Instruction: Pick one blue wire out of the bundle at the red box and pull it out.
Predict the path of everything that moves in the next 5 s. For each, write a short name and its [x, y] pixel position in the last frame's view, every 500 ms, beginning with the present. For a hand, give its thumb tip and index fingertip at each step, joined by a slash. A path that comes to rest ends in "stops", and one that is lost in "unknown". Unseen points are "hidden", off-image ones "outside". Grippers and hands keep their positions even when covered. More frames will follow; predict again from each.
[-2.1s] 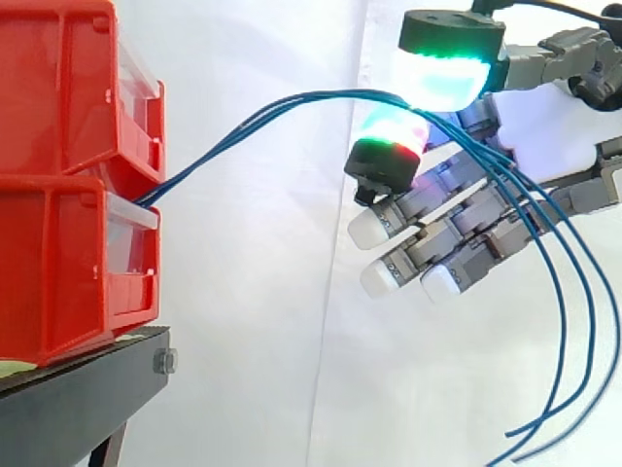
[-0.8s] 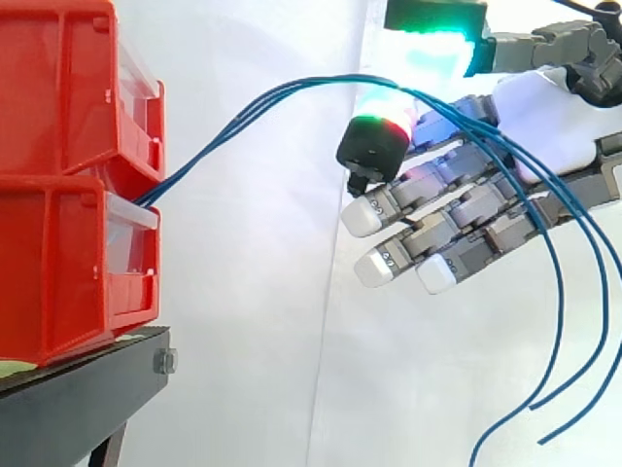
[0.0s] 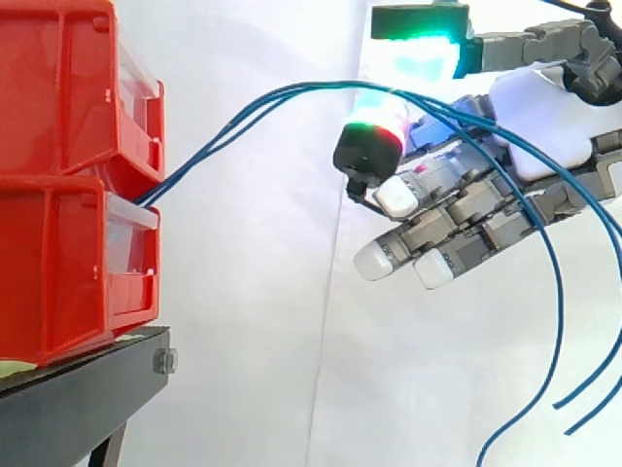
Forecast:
blue wire bundle: [470, 125] [469, 129] [467, 132] [378, 225] [307, 289] [285, 299] [273, 304] [270, 304] [270, 304] [271, 305] [271, 299]
five-fingered robot hand: [391, 73]/[380, 107] [392, 74]/[379, 108] [391, 54]/[376, 109] [403, 48]/[383, 93] [406, 52]/[383, 86] [405, 117]/[367, 183] [383, 242]/[321, 318] [326, 323]/[249, 390] [301, 352]/[221, 415] [320, 423]/[260, 448] [324, 445]/[279, 455]

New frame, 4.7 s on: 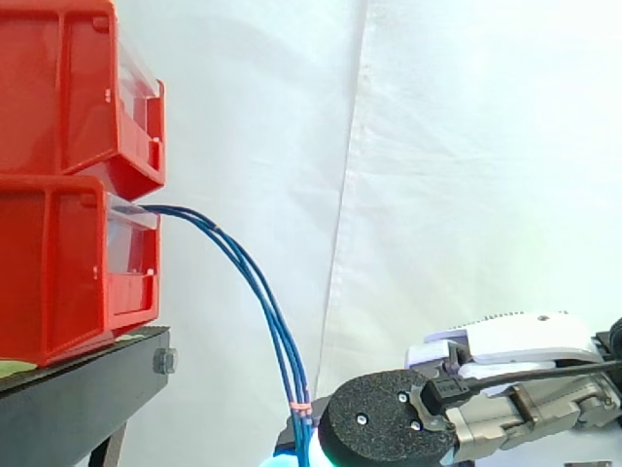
blue wire bundle: [272, 306] [271, 295] [270, 289] [270, 290] [270, 292] [270, 294] [317, 267] [365, 241] [405, 220] [415, 221] [445, 207]
five-fingered robot hand: [332, 465]/[284, 465] [319, 431]/[275, 446] [312, 405]/[270, 432] [313, 396]/[272, 428] [314, 389]/[276, 421] [312, 385]/[278, 416] [329, 303]/[298, 335] [346, 221]/[319, 254] [361, 157]/[338, 190] [371, 161]/[351, 195] [376, 147]/[359, 180]

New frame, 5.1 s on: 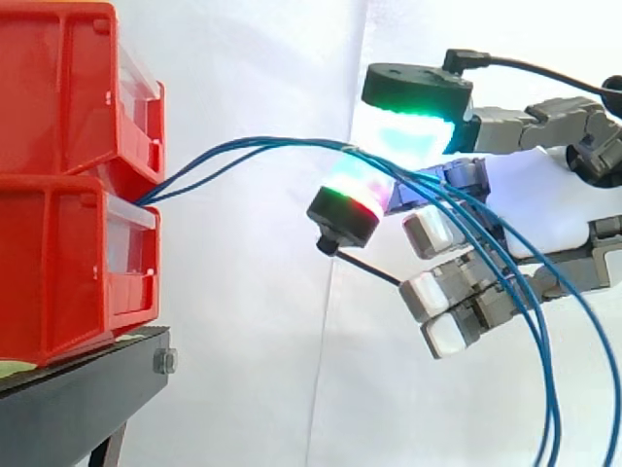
blue wire bundle: [453, 202] [454, 207] [431, 230] [366, 280] [365, 265] [381, 239] [375, 263] [257, 304] [269, 299] [257, 297] [257, 294]
five-fingered robot hand: [376, 142]/[360, 175] [383, 144]/[367, 178] [386, 188]/[368, 218] [393, 294]/[366, 317] [370, 248]/[340, 272] [354, 189]/[327, 216] [368, 223]/[345, 252] [376, 311]/[330, 372] [343, 319]/[303, 381] [303, 362]/[272, 405] [292, 345]/[262, 387]

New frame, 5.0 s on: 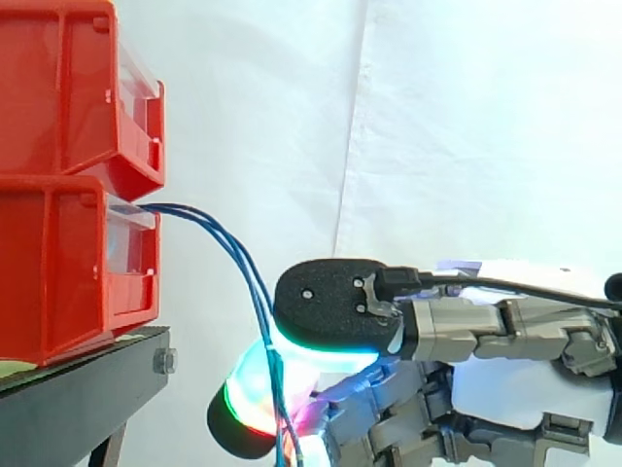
blue wire bundle: [257, 294] [278, 278] [367, 202] [328, 251] [296, 292] [287, 300] [278, 308] [300, 298] [371, 258] [395, 237] [264, 306]
five-fingered robot hand: [292, 345]/[262, 387] [287, 248]/[255, 287] [317, 132]/[293, 177] [336, 205]/[300, 258] [346, 270]/[303, 328] [324, 299]/[289, 351] [302, 328]/[275, 374] [307, 288]/[287, 332] [347, 215]/[336, 260] [353, 182]/[344, 228] [287, 326]/[264, 374]

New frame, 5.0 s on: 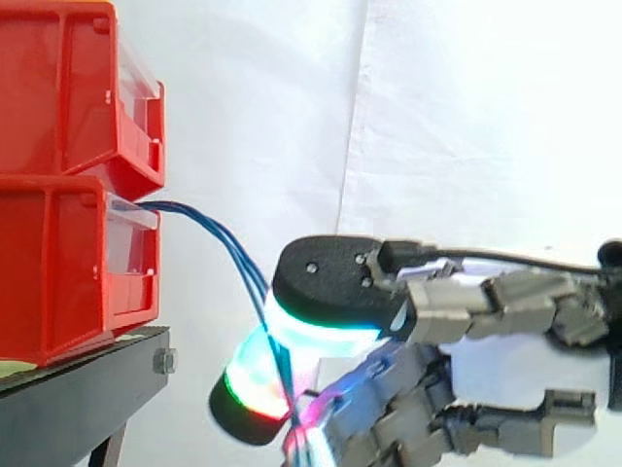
blue wire bundle: [264, 306] [251, 307] [255, 307] [260, 307] [275, 306] [294, 304] [331, 279] [367, 252] [346, 254] [298, 272] [266, 293]
five-fingered robot hand: [287, 326]/[264, 374] [257, 305]/[225, 346] [271, 339]/[240, 381] [286, 374]/[255, 415] [297, 353]/[267, 395] [308, 319]/[280, 362] [325, 257]/[301, 298] [336, 202]/[318, 244] [322, 208]/[305, 248] [290, 240]/[266, 272] [274, 279]/[235, 299]

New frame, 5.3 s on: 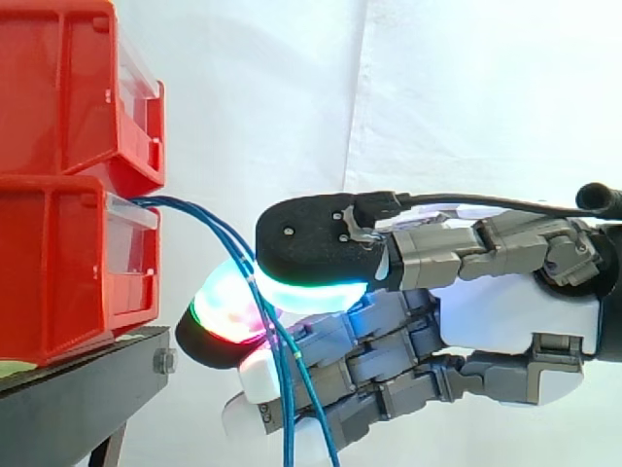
blue wire bundle: [259, 296] [279, 288] [299, 280] [322, 272] [351, 261] [345, 249] [347, 242] [351, 241] [353, 238] [362, 236] [369, 235]
five-fingered robot hand: [276, 287]/[231, 302] [285, 269]/[248, 294] [294, 252]/[265, 286] [309, 237]/[286, 277] [340, 234]/[316, 268] [339, 228]/[315, 258] [340, 215]/[318, 248] [341, 207]/[319, 240] [339, 199]/[317, 231] [343, 191]/[323, 227] [347, 186]/[328, 226]

